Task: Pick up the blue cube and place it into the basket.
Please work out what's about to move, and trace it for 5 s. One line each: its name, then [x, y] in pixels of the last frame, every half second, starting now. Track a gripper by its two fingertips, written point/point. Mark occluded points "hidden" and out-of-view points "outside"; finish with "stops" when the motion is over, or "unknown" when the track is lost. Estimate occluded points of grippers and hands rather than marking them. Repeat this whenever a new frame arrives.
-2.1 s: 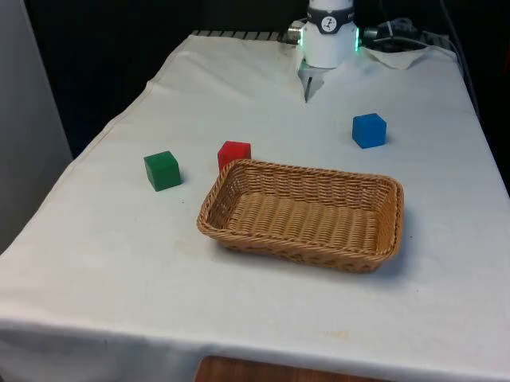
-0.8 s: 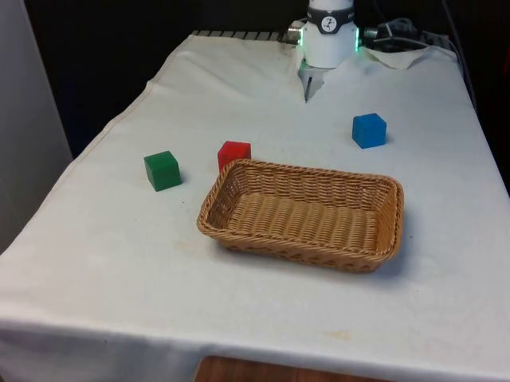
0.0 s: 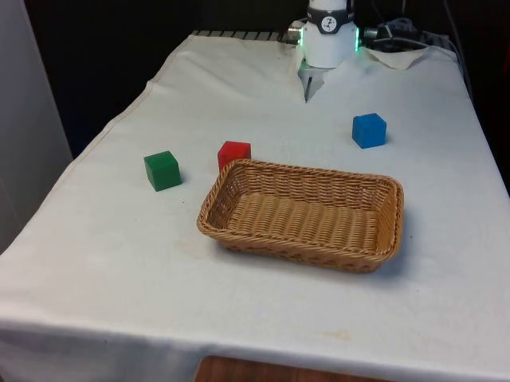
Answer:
robot gripper: [348, 12]/[402, 15] [350, 32]/[403, 35] [347, 49]/[398, 51] [347, 66]/[396, 67] [348, 85]/[395, 85] [354, 104]/[400, 102] [360, 120]/[405, 114] [350, 123]/[394, 118] [355, 123]/[398, 117] [353, 123]/[396, 118] [351, 124]/[394, 119]

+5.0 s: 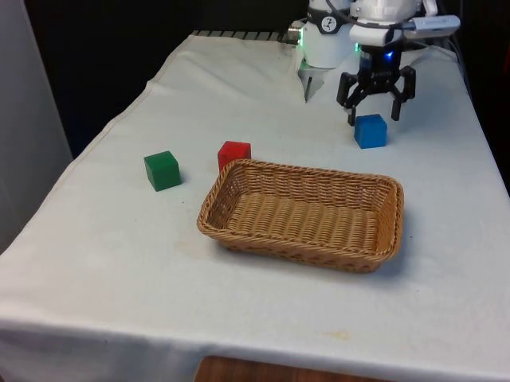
blue cube: [371, 131] [371, 131] [371, 131] [375, 131] [375, 121] [375, 109] [375, 97] [374, 84] [369, 80] [362, 81] [355, 82]
robot gripper: [351, 124]/[394, 119] [350, 125]/[394, 120] [352, 135]/[395, 129] [358, 139]/[389, 134] [359, 129]/[387, 126] [358, 117]/[388, 115] [357, 105]/[388, 103] [355, 93]/[389, 92] [350, 89]/[385, 88] [341, 90]/[379, 90] [333, 91]/[373, 91]

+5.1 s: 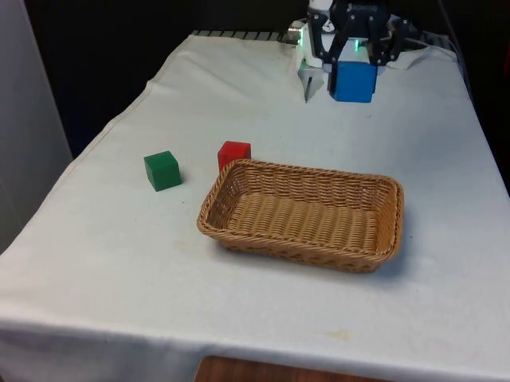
blue cube: [354, 82] [333, 91] [312, 111] [291, 145] [294, 163] [297, 181] [302, 199] [303, 210] [300, 214] stops
robot gripper: [331, 91]/[372, 92] [311, 101]/[352, 102] [291, 119]/[331, 121] [270, 153]/[310, 155] [274, 173]/[313, 172] [279, 193]/[315, 189] [284, 211]/[320, 205] [283, 219]/[325, 210] [277, 217]/[331, 205] [274, 201]/[334, 188] [275, 173]/[338, 159]

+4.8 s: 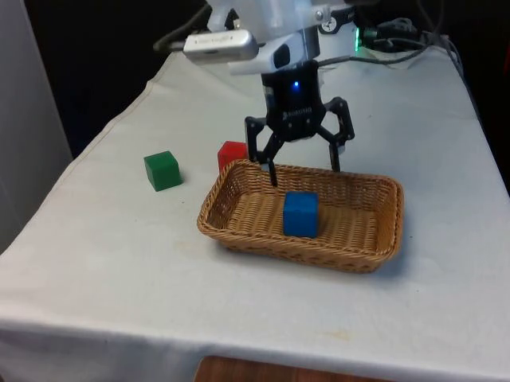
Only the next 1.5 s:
robot gripper: [275, 185]/[336, 171] [275, 157]/[340, 142] [277, 135]/[343, 120] [278, 125]/[345, 111]

